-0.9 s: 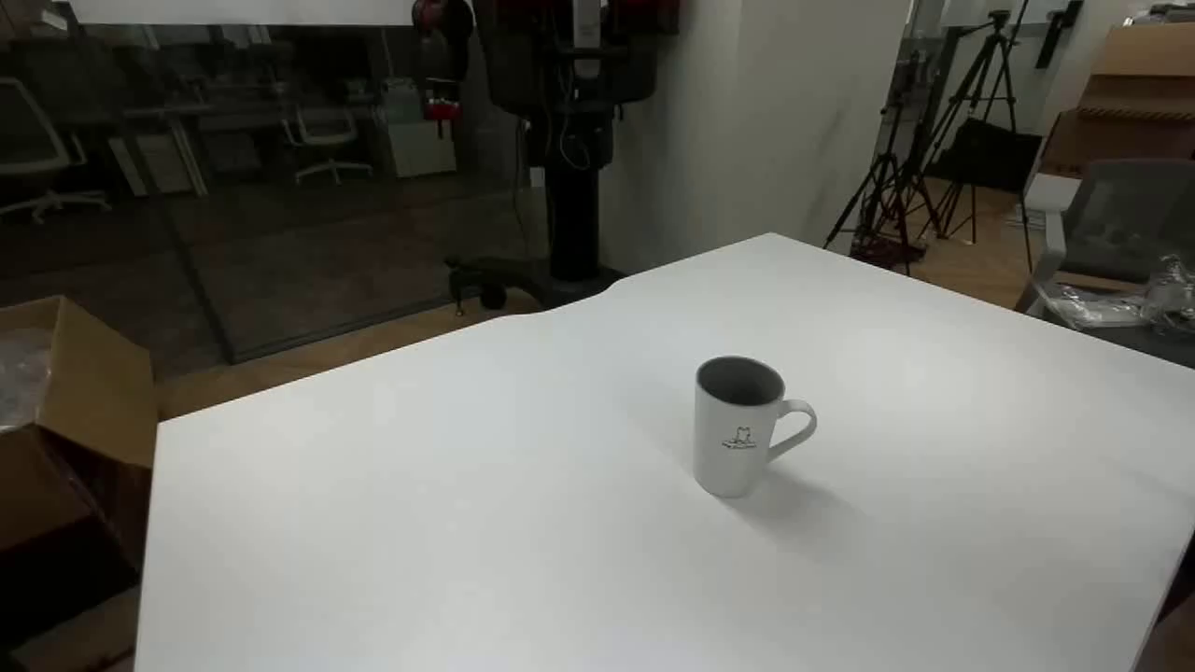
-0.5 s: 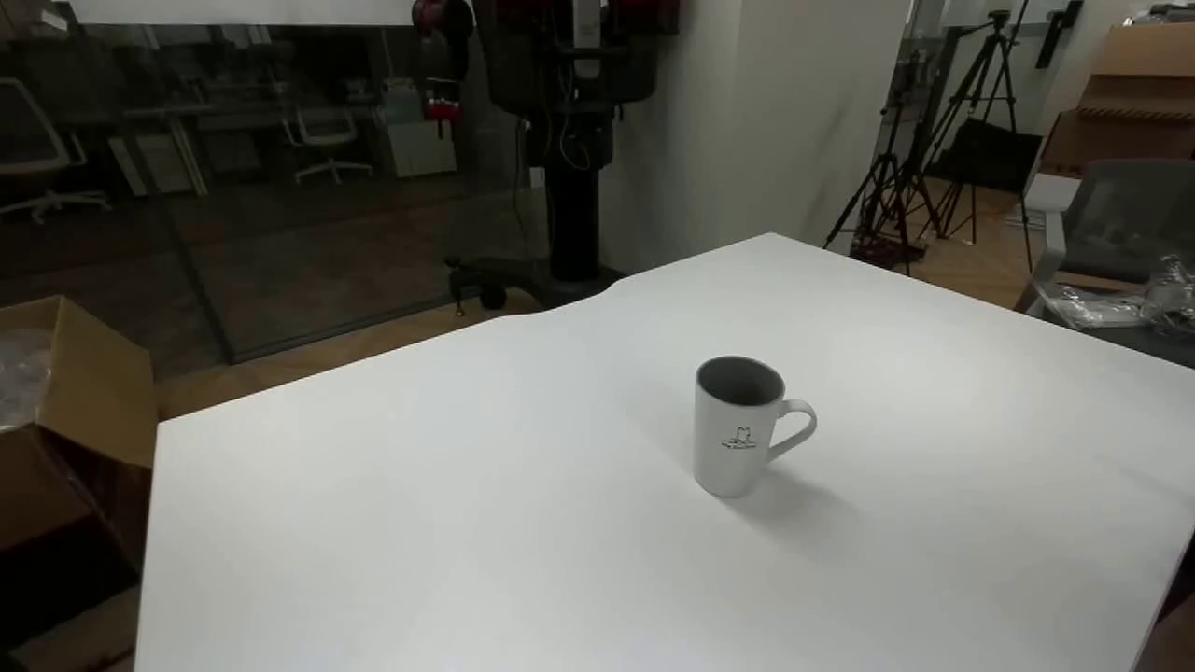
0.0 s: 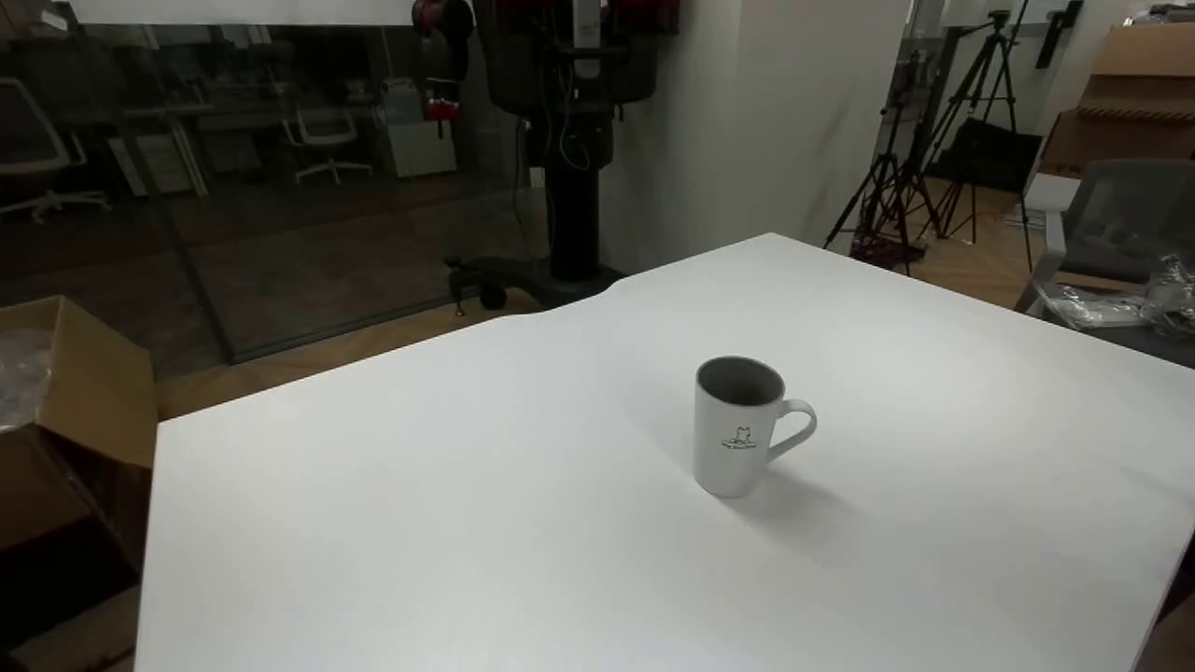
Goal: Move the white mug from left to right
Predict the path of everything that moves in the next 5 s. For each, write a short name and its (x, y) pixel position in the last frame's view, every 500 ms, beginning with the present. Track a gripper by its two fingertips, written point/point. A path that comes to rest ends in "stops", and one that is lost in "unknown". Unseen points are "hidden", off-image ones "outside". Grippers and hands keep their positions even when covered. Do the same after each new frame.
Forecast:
gripper: outside outside (944, 140)/(878, 143) (905, 128)/(827, 135) (854, 215)/(775, 225) (840, 244)/(764, 254) (819, 309)/(750, 320) (821, 317)/(753, 328) (806, 347)/(741, 361) (776, 364)/(715, 381) (741, 378)/(712, 387)

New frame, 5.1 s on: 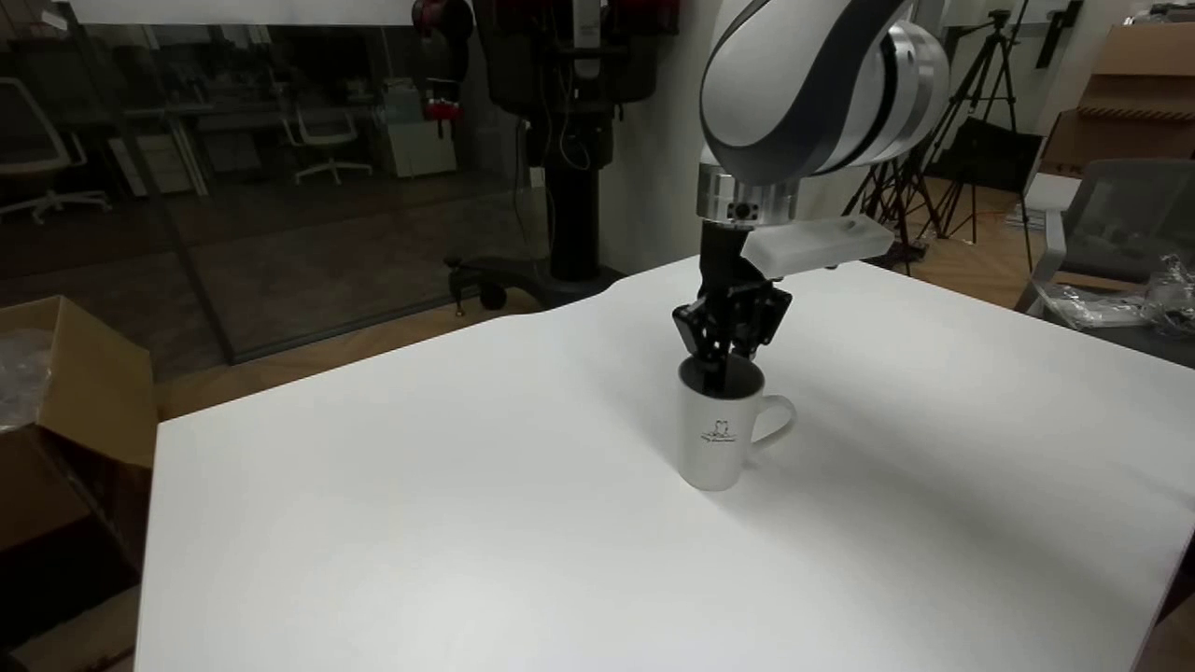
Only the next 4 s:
white mug: (723, 422) (698, 417) (696, 413) (710, 378) (734, 347) (732, 336) stops
gripper: (735, 381)/(714, 387) (724, 388)/(717, 390) (722, 385)/(716, 387) (745, 355)/(738, 355) (771, 334)/(764, 333) (766, 327)/(759, 326) (763, 328)/(752, 326) (770, 310)/(724, 298) (769, 272)/(701, 252)

